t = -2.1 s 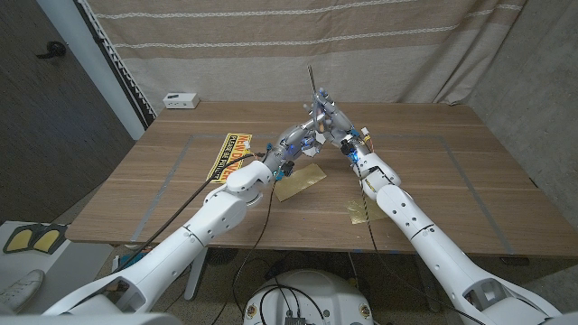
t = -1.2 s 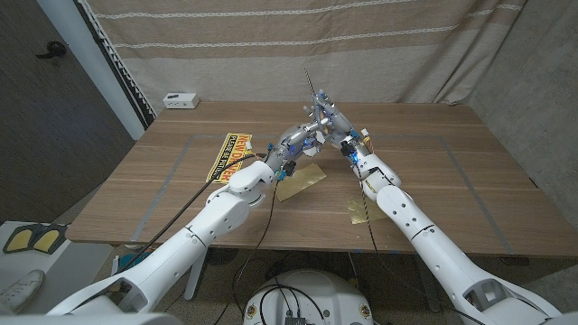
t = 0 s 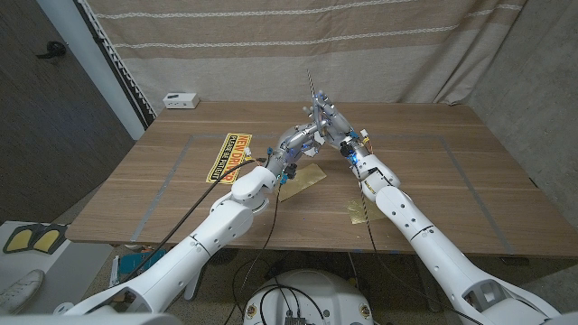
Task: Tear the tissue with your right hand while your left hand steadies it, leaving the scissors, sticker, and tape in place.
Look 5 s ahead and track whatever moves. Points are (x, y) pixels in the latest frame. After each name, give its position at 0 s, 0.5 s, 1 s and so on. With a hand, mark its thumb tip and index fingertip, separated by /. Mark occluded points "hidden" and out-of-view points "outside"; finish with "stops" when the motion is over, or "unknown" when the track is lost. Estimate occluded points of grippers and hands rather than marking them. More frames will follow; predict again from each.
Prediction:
scissors with grey and orange handles: (316, 107) (316, 107) (313, 107) (311, 108) (310, 109) (306, 110) (301, 110) (298, 114) (299, 112) stops
left robot hand: (325, 122)/(307, 111) (324, 123)/(307, 111) (323, 126)/(308, 112) (322, 129)/(310, 114) (322, 130)/(310, 114) (322, 128)/(308, 116) (321, 125)/(307, 121) (321, 124)/(308, 125) stops

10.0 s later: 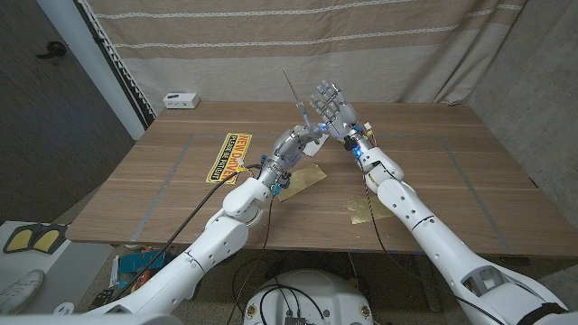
scissors with grey and orange handles: (303, 110) (304, 109) (302, 107) (294, 104) (290, 103) (284, 102) (283, 104) (283, 106) stops
left robot hand: (324, 132)/(322, 125) (325, 131)/(324, 125) (318, 125)/(324, 120) (304, 120)/(321, 115) (294, 118)/(316, 109) (289, 117)/(312, 106) (289, 115)/(311, 105) (290, 115)/(313, 105) (292, 115)/(315, 105) (295, 114)/(317, 105) (298, 113)/(319, 106)

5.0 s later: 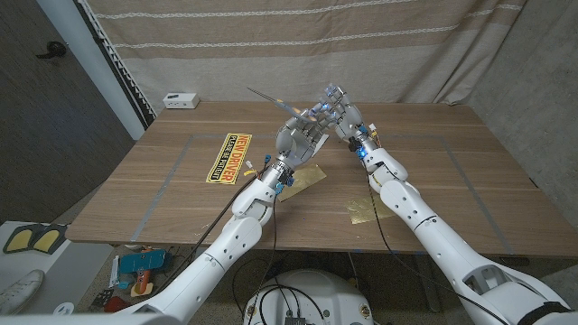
scissors with grey and orange handles: (286, 107) (293, 101) (296, 104) (303, 105) (298, 109) (291, 110) (284, 111) (284, 107) (286, 102) (292, 97) (298, 97)
robot's left hand: (314, 110) (312, 115) (312, 115) (311, 119) (310, 115) (314, 116) (319, 116) (317, 117) (311, 119) (307, 122) (304, 123)

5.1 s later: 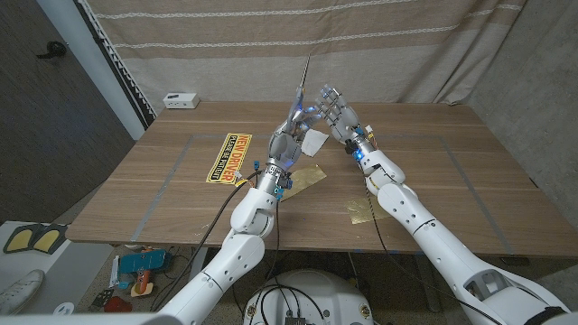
scissors with grey and orange handles: (299, 97) (294, 99) (291, 100) (285, 105) (277, 111) (273, 114) (271, 116) (268, 120) (264, 125) stops
left robot hand: (299, 112)/(312, 110) (298, 113)/(306, 118) (296, 114)/(303, 122) (289, 116)/(295, 128) (280, 120)/(286, 136) (277, 123)/(283, 140) (275, 125)/(280, 143) (272, 128)/(277, 147) (268, 131)/(274, 152) stops

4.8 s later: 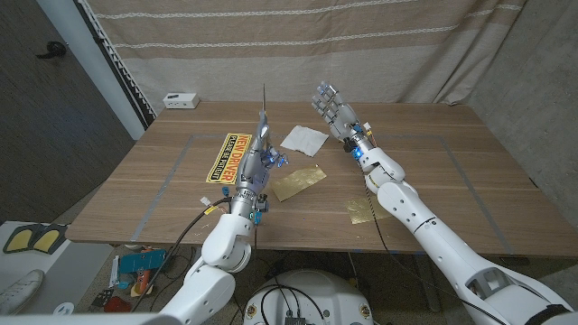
scissors with grey and orange handles: (264, 124) (264, 124) (255, 127) (256, 128) (259, 128) (261, 128) (261, 130) (260, 132) (261, 135) (263, 139) (267, 144)
left robot hand: (266, 127)/(272, 150) (267, 127)/(275, 147) (259, 131)/(277, 144) (260, 131)/(279, 144) (262, 132)/(281, 144) (263, 133)/(282, 145) (263, 135)/(280, 148) (262, 137)/(279, 150) (262, 139)/(278, 154) (265, 143)/(280, 157) (268, 145)/(283, 162)
right robot hand: (314, 105)/(318, 88) (314, 105)/(318, 88) (313, 105)/(318, 88) (315, 105)/(319, 88) (316, 105)/(320, 88) (318, 105)/(322, 88) (319, 105)/(323, 88) (320, 106)/(325, 88) (322, 108)/(326, 90) stops

